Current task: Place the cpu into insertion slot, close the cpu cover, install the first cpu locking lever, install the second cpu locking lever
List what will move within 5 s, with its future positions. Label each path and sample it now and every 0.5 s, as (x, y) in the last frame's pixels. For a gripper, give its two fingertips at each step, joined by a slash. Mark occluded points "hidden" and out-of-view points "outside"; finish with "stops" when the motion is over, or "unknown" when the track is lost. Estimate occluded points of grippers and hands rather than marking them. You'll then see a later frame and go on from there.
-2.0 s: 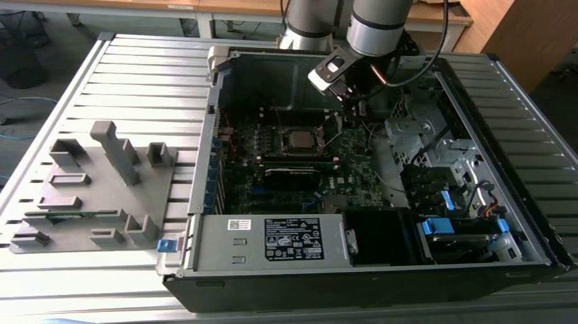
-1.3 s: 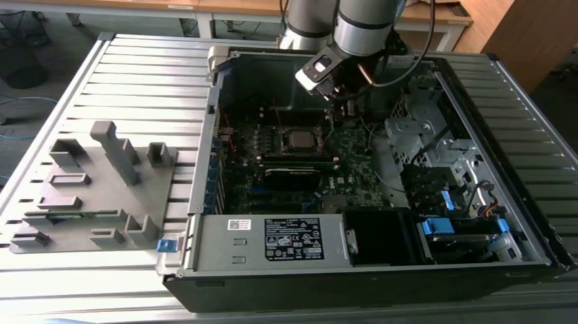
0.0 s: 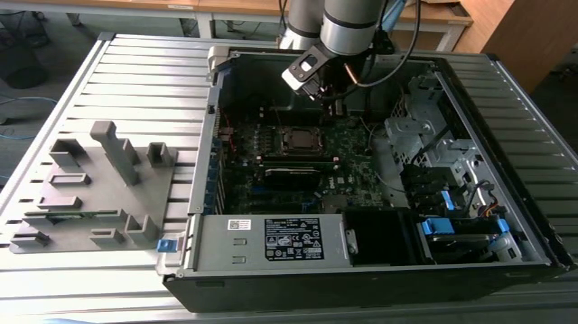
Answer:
gripper: (327, 122)/(327, 122) (325, 122)/(325, 122) (324, 122)/(324, 122) (324, 122)/(324, 122) (319, 123)/(319, 122) (312, 123)/(312, 123) (307, 123)/(307, 123) stops

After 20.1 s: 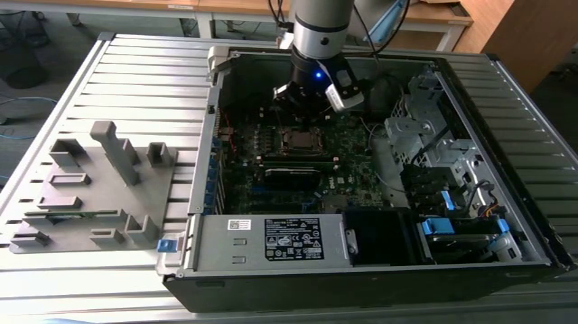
gripper: (305, 126)/(305, 126) (300, 128)/(300, 128) (299, 130)/(299, 130) (296, 130)/(296, 130) (294, 132)/(294, 132) stops

